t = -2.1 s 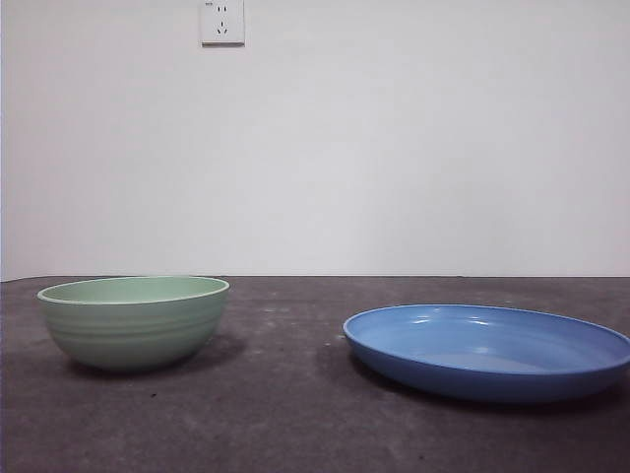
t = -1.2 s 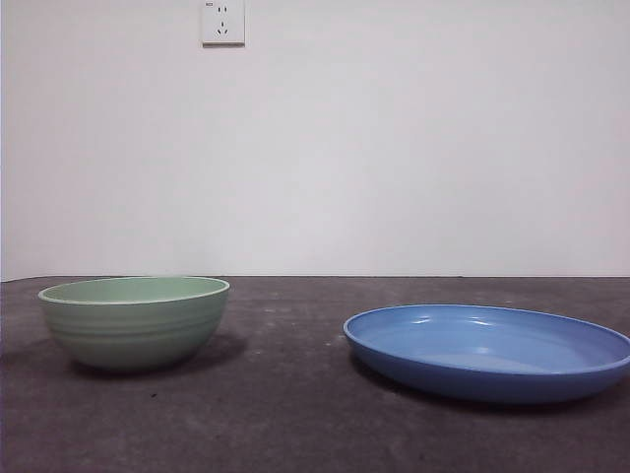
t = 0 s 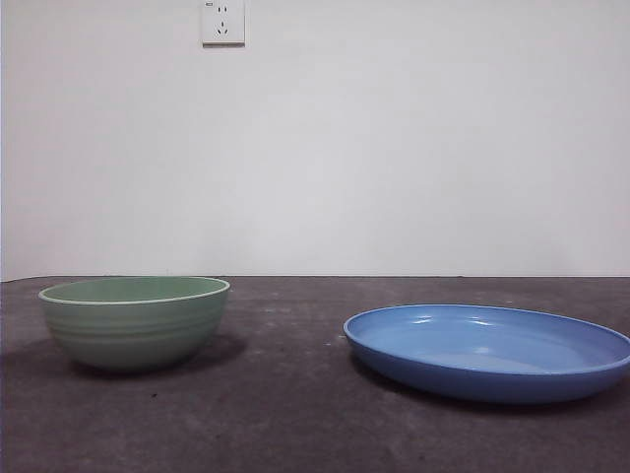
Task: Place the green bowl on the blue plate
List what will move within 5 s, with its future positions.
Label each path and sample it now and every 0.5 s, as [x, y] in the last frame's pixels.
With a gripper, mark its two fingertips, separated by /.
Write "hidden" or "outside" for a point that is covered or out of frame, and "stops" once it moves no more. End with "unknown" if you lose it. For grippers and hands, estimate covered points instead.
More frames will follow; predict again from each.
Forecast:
green bowl: [134, 322] [134, 322] [134, 322] [134, 322] [134, 322] [134, 322] [130, 321] [133, 299] [256, 220] [414, 248] [471, 298]
left gripper: outside outside outside [6, 191]/[104, 148] [22, 294]/[119, 260] [31, 323]/[104, 300] [48, 314]/[68, 306] [50, 283]/[67, 279] [177, 210]/[190, 205] [331, 244]/[343, 239] [383, 288]/[393, 283]

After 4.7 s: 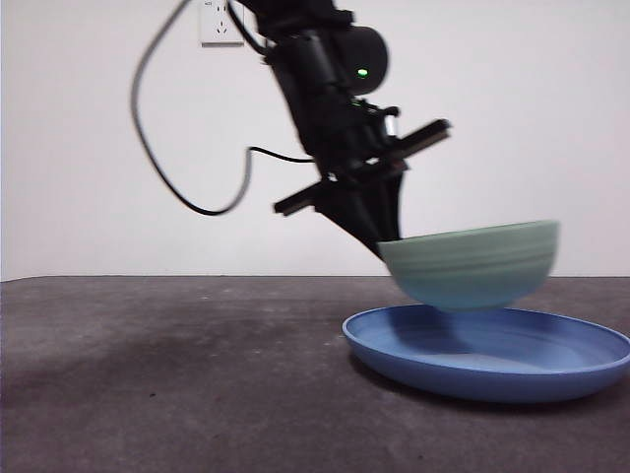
green bowl: [471, 265] [471, 318] [477, 319] stops
left gripper: [384, 261]/[395, 256] [381, 304]/[394, 299] [359, 288]/[446, 269] [310, 83]/[406, 19] [123, 70]/[206, 26] [0, 64]/[73, 33] outside outside outside outside outside
right gripper: outside outside outside outside outside outside outside [567, 102]/[628, 150] [554, 201]/[627, 252] [558, 279]/[614, 315] [569, 322]/[598, 339]

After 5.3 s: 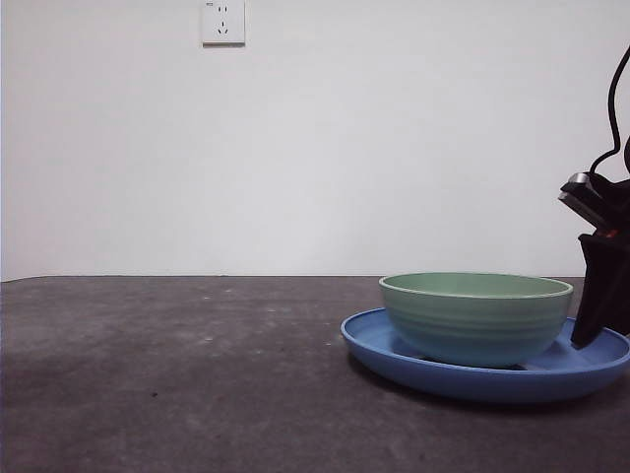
green bowl: [475, 319] [445, 289] [304, 270] [280, 320] stops
blue plate: [486, 353] [454, 321] [305, 305] [282, 357] stops
right gripper: [575, 346]/[589, 351] [541, 314]/[555, 318] [408, 294]/[421, 296] [382, 330]/[401, 335] [418, 133]/[472, 170] outside outside outside outside outside outside

